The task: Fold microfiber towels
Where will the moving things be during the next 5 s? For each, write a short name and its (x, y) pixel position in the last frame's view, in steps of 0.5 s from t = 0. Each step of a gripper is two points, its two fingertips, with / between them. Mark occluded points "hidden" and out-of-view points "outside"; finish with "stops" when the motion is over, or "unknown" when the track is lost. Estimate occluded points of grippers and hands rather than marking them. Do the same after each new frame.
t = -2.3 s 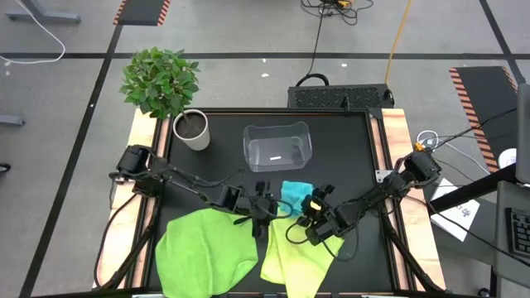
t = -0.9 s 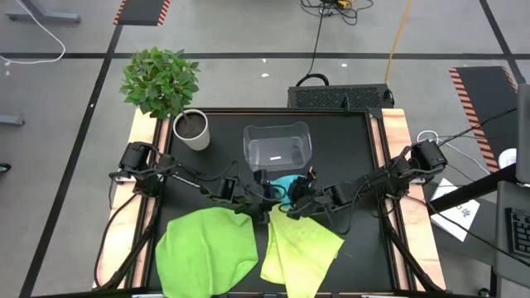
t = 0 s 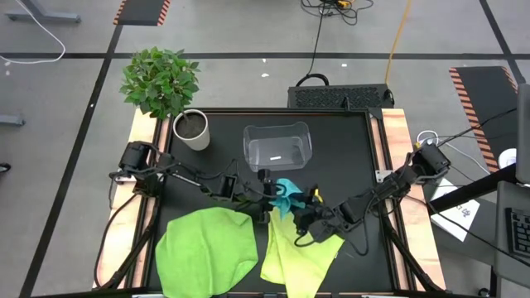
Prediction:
blue microfiber towel: (286, 196) (286, 197) (287, 199) (287, 200) (287, 201) (289, 204) (292, 207) (290, 207) (288, 209) (286, 211) (282, 209)
left gripper: (280, 193)/(280, 196) (280, 194)/(280, 197) (281, 195)/(280, 199) (280, 197)/(279, 205) (278, 202)/(277, 217) (278, 210)/(276, 223) (279, 215)/(276, 226) stops

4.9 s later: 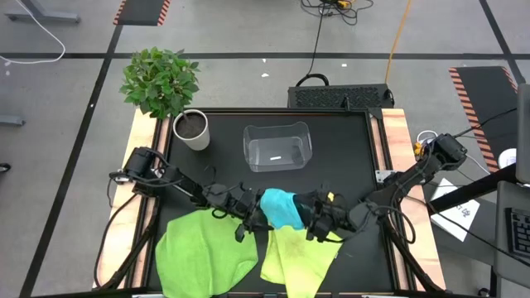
blue microfiber towel: (282, 209) (282, 210) (279, 223) (276, 219) (272, 210) (271, 202) (274, 197) (275, 198) (278, 210) (292, 215) (294, 210)
left gripper: (278, 218)/(274, 228) (283, 222)/(280, 231) (274, 236)/(270, 245) (270, 231)/(269, 235) (272, 222)/(271, 225) (278, 212)/(277, 216) (282, 208)/(282, 211) (281, 212)/(280, 215) (273, 228)/(272, 231) (267, 231)/(266, 239) (272, 225)/(272, 234)
right gripper: (287, 204)/(290, 196) (287, 204)/(291, 195) (295, 215)/(295, 205) (296, 226)/(297, 212) (302, 229)/(307, 214) (295, 229)/(300, 211) (290, 221)/(293, 203) (288, 209)/(288, 194) (295, 205)/(295, 198) (299, 201)/(300, 198) (296, 190)/(297, 188)

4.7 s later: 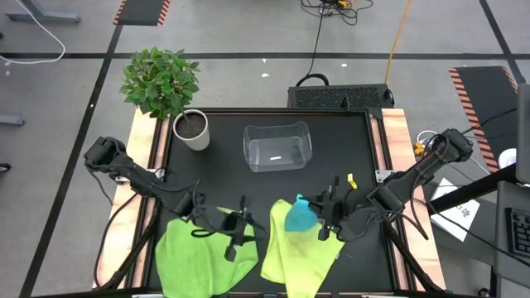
blue microfiber towel: (301, 215) (293, 203) (290, 189) (286, 191) (281, 187) (280, 187) (279, 193) (283, 202) (297, 207) (283, 195) (289, 217)
left gripper: (265, 229)/(264, 239) (281, 220)/(281, 229) (298, 209)/(298, 217) (288, 204)/(291, 210) (281, 195)/(284, 198) (274, 192)/(277, 193) (266, 194)/(270, 197) (262, 194)/(267, 200) (267, 197)/(272, 205) (279, 206)/(283, 213) (282, 212)/(286, 219)
right gripper: (300, 199)/(301, 197) (293, 185)/(294, 182) (288, 173)/(289, 171) (289, 176)/(290, 173) (293, 180)/(294, 178) (295, 182)/(296, 179) (298, 185)/(299, 182) (301, 193)/(302, 191) (294, 192)/(295, 189) (287, 184)/(288, 181) (291, 212)/(291, 209)

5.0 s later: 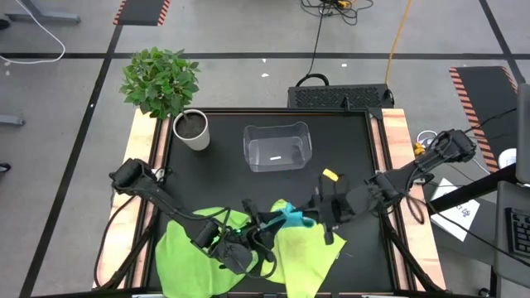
blue microfiber towel: (289, 217) (302, 208) (287, 207) (277, 206) (276, 205) (276, 204) (279, 210) (277, 215) (275, 204) (276, 194) (280, 199)
left gripper: (282, 212)/(286, 219) (280, 224)/(283, 233) (285, 213)/(289, 221) (280, 216)/(284, 221) (279, 214)/(282, 218) (277, 213)/(280, 214) (271, 215)/(274, 217) (264, 218)/(267, 220) (265, 207)/(268, 209) (268, 196)/(271, 198) (268, 197)/(270, 199)
right gripper: (291, 212)/(291, 209) (303, 194)/(303, 191) (287, 197)/(287, 193) (274, 197)/(274, 194) (276, 195)/(276, 192) (278, 192)/(278, 189) (282, 206)/(282, 204) (289, 217)/(289, 214) (297, 207)/(297, 204) (304, 197)/(305, 194) (309, 203)/(310, 200)

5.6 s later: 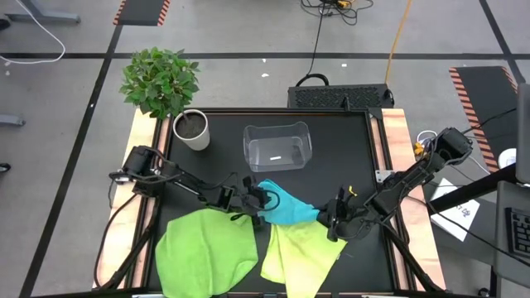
blue microfiber towel: (285, 206) (285, 206) (285, 206) (285, 206) (285, 206) (285, 206) (285, 206) (288, 206) (291, 206) (293, 202) (293, 198)
left gripper: (268, 198)/(269, 201) (270, 199)/(271, 203) (271, 199)/(272, 203) (272, 198)/(272, 202) (273, 197)/(274, 201) (274, 197)/(275, 201) (270, 196)/(271, 201) (272, 194)/(273, 198) (277, 192)/(278, 195) (275, 182)/(277, 185) (274, 177)/(276, 180)
right gripper: (315, 211)/(316, 208) (315, 214)/(315, 209) (316, 217)/(315, 210) (316, 218)/(314, 210) (316, 219)/(314, 210) (316, 219)/(314, 210) (316, 218)/(314, 210) (316, 220)/(313, 212) stops

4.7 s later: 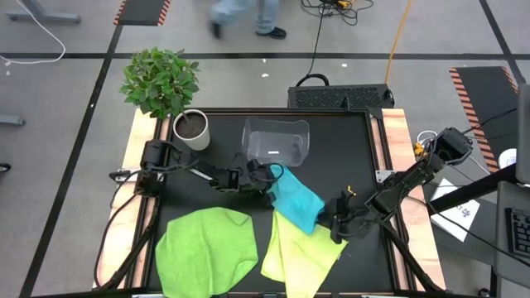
left gripper: (274, 177)/(276, 180) (274, 176)/(276, 180) (273, 176)/(276, 180) (281, 193)/(280, 197) (282, 211)/(283, 218) (296, 219)/(294, 226) (309, 226)/(306, 234) (310, 223)/(303, 234) (309, 227)/(304, 235) (311, 229)/(308, 233) (312, 226)/(310, 229)
right gripper: (316, 221)/(317, 215) (315, 223)/(316, 212) (314, 227)/(314, 214) (318, 229)/(316, 216) (319, 224)/(319, 212) (319, 221)/(320, 208) (320, 218)/(322, 204) (320, 217)/(323, 204) (320, 217)/(323, 204) (320, 219)/(322, 206) (321, 222)/(323, 211)

